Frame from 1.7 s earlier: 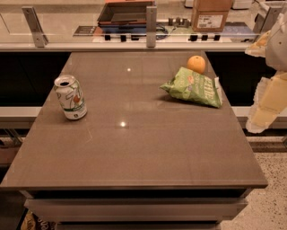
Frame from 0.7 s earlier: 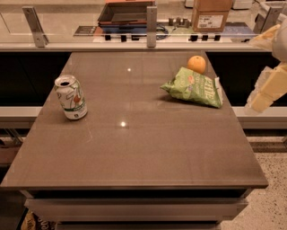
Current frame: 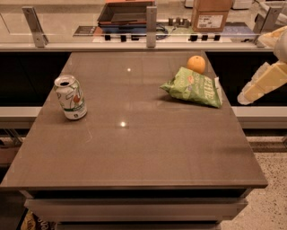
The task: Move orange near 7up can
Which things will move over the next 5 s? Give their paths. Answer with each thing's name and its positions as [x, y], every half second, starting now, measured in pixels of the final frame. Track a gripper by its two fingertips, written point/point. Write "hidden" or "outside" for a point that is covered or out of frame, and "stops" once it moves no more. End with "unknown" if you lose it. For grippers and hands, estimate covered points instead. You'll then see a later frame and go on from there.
robot gripper: [241, 100]/[259, 39] [240, 96]/[262, 36] [239, 91]/[264, 33] [234, 80]/[263, 26] [229, 72]/[259, 25] [223, 68]/[253, 27] [216, 68]/[248, 29] [210, 69]/[245, 32] [200, 68]/[233, 32] [196, 73]/[229, 38] [194, 74]/[226, 40]

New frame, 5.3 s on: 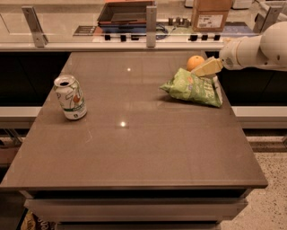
orange: [196, 65] [196, 65] [196, 65] [196, 65] [196, 65] [196, 65] [196, 65] [194, 63] [192, 59] [191, 54] [184, 58]
robot gripper: [192, 73]/[224, 40] [190, 72]/[221, 42] [187, 72]/[216, 45] [186, 71]/[208, 50] [185, 70]/[199, 54] [184, 68]/[193, 58] [184, 68]/[192, 58] [183, 66]/[190, 57] [182, 62]/[189, 53] [181, 57]/[188, 47] [173, 62]/[181, 50]

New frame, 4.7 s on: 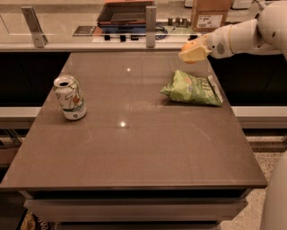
orange: [191, 52] [181, 60] [171, 68] [160, 76] [145, 84] [131, 89] [120, 97] [112, 105] [108, 109] [106, 110] [104, 112]
robot gripper: [180, 55]/[187, 45] [170, 65]/[178, 52] [160, 74]/[168, 60] [148, 83]/[157, 66] [133, 91]/[142, 73] [119, 96]/[128, 78] [108, 104]/[118, 86] [100, 113]/[109, 94] [96, 117]/[105, 98] [94, 118]/[103, 99] [92, 121]/[102, 100]

